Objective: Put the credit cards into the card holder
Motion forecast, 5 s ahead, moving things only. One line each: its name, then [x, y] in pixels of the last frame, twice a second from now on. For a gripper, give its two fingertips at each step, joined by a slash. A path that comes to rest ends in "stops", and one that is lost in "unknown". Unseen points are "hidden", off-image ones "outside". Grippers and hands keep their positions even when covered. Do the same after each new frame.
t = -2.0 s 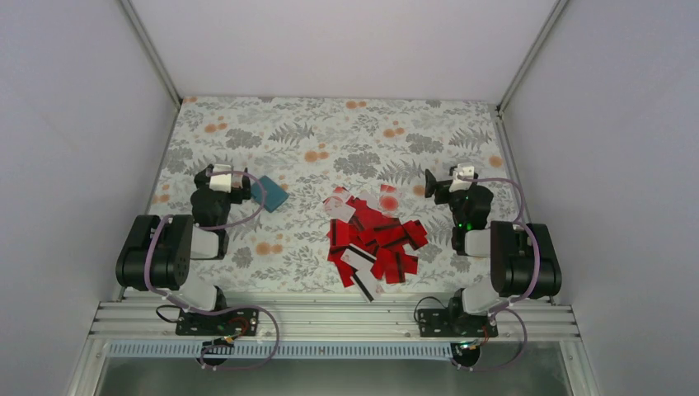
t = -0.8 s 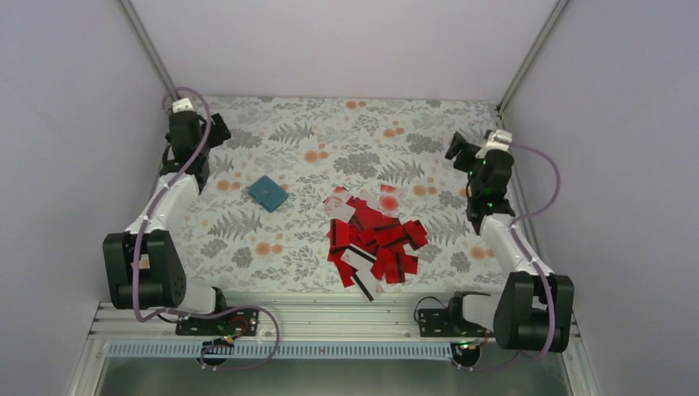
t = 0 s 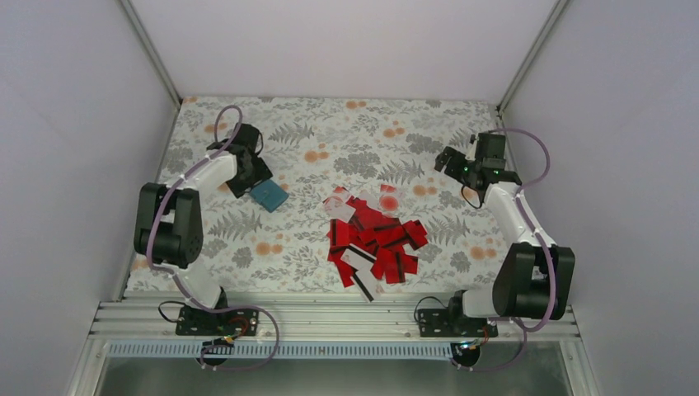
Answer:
teal card holder: [268, 194] [269, 194] [270, 195] [271, 195] [275, 199] [277, 201] [277, 201] [277, 201] [278, 201] [295, 195] [297, 198]
robot's left gripper: [244, 190]/[265, 177] [254, 197]/[270, 187] [257, 196]/[267, 190] [264, 194]/[268, 191] [270, 196]/[276, 194] [268, 190]/[280, 188] [271, 198]/[280, 198] [271, 199]/[276, 198] [273, 198]/[275, 198] [287, 190]/[288, 190] [288, 187]/[289, 187]
robot's right gripper: [437, 157]/[465, 172] [437, 163]/[465, 179] [437, 164]/[464, 179] [434, 165]/[462, 181] [411, 165]/[438, 176] [365, 169]/[392, 171] [366, 172]/[394, 174] [367, 173]/[395, 175] [365, 173]/[393, 175] [357, 177]/[384, 177] [326, 197]/[350, 187]

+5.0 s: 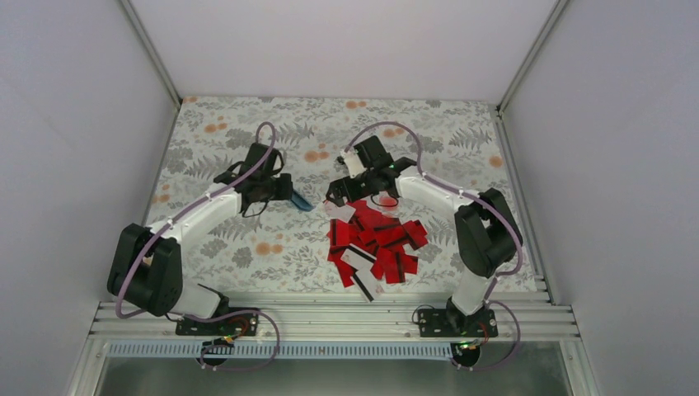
teal card holder: [297, 198] [298, 199] [298, 198] [297, 196] [290, 198] [294, 194] [303, 199] [311, 203] [315, 193] [293, 193] [272, 214]
robot's left gripper: [288, 187]/[289, 187] [288, 188]/[289, 188] [288, 187]/[289, 187] [284, 192]/[286, 192] [259, 171]/[282, 173] [286, 152]/[299, 172] [305, 169]/[307, 191] [320, 186]/[320, 189] [319, 179]/[319, 179] [285, 176]/[286, 176] [259, 208]/[259, 208]
robot's right gripper: [327, 197]/[351, 187] [305, 196]/[321, 185] [301, 198]/[308, 192] [305, 199]/[306, 198] [302, 193]/[303, 192] [311, 186]/[312, 185] [329, 189]/[330, 188] [330, 193]/[330, 192] [330, 193]/[348, 162] [336, 158]/[364, 149] [312, 161]/[330, 166]

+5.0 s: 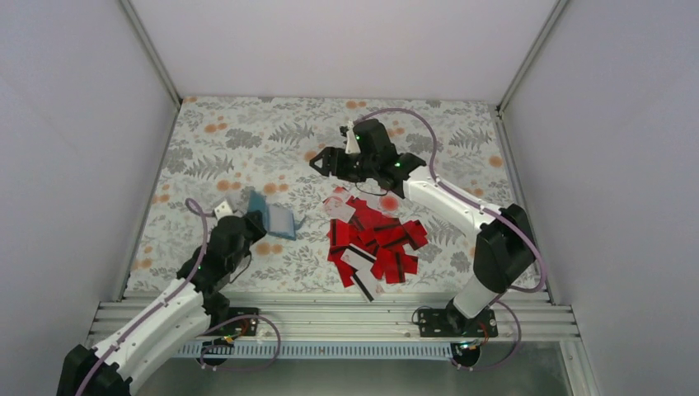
teal card holder: [271, 217] [275, 228] [274, 230] [274, 231] [274, 231] [273, 231] [273, 231] [275, 231] [278, 229] [278, 227] [282, 224]
robot's left gripper: [258, 212]/[259, 212] [256, 229]/[264, 220] [239, 213]/[257, 198] [270, 215]/[285, 213] [265, 227]/[279, 226] [266, 231]/[287, 229] [268, 234]/[285, 233] [268, 230]/[280, 228] [257, 238]/[267, 234] stops
robot's right gripper: [310, 163]/[329, 168] [301, 196]/[317, 200] [292, 192]/[306, 195] [291, 199]/[306, 203] [294, 214]/[310, 218] [290, 226]/[307, 228] [297, 228]/[306, 228] [303, 229]/[308, 228] [310, 222]/[313, 222] [310, 213]/[315, 213] [298, 201]/[307, 200]

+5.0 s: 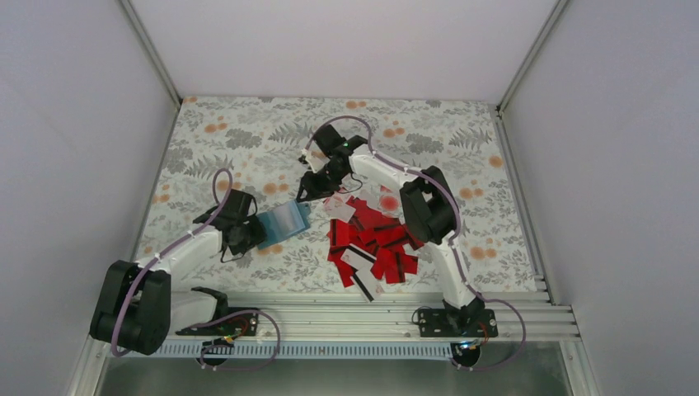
robot's left gripper: [255, 241]/[264, 235] [256, 239]/[264, 234] [256, 238]/[265, 233] [257, 237]/[265, 233] [257, 229]/[266, 225] [257, 225]/[265, 220] [267, 215]/[275, 211] [274, 215]/[281, 211] [267, 224]/[273, 221] stops
robot's right gripper: [298, 201]/[307, 200] [288, 209]/[301, 209] [289, 223]/[302, 225] [285, 225]/[296, 228] [273, 221]/[283, 224] [266, 216]/[274, 219] [265, 218]/[272, 221] [270, 220]/[273, 221] [272, 220]/[275, 220] [277, 213]/[284, 212] [339, 217]/[360, 209]

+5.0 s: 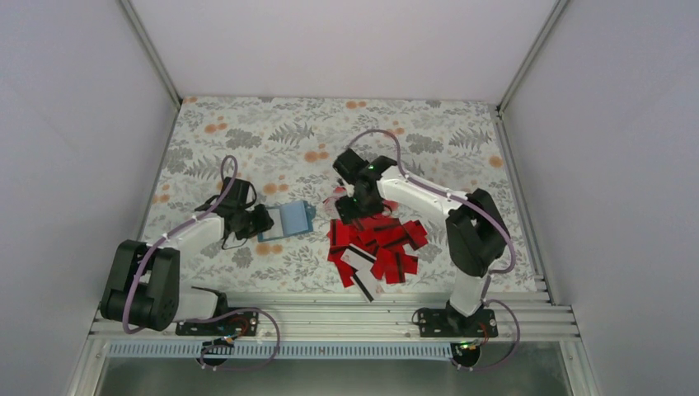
white card with black stripe: [368, 284] [368, 284] [368, 284] [368, 284] [368, 284] hidden hidden hidden hidden [298, 220] [292, 214]
robot's right gripper: [343, 219]/[366, 212] [353, 228]/[387, 228] [362, 251]/[396, 255] [347, 294]/[380, 284] [357, 301]/[387, 282] [361, 299]/[386, 281] [367, 295]/[383, 282] [367, 295]/[382, 282] [342, 275]/[357, 263] [304, 228]/[320, 220] [292, 212]/[307, 208]

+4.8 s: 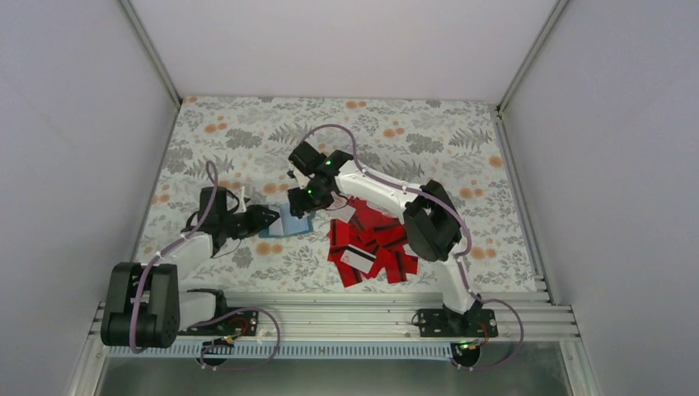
white card with black stripe: [294, 213] [289, 217] [284, 221] [281, 222] [280, 220] [280, 220] [279, 220] [278, 220] [278, 220] [277, 219] [275, 215]
robot's right gripper: [293, 213]/[308, 208] [287, 219]/[302, 216] [281, 222]/[295, 220] [277, 228]/[291, 226] [275, 228]/[289, 225] [275, 228]/[288, 226] [273, 227]/[287, 225] [273, 228]/[287, 226] [271, 229]/[289, 225] [286, 214]/[304, 211] [287, 213]/[301, 211]

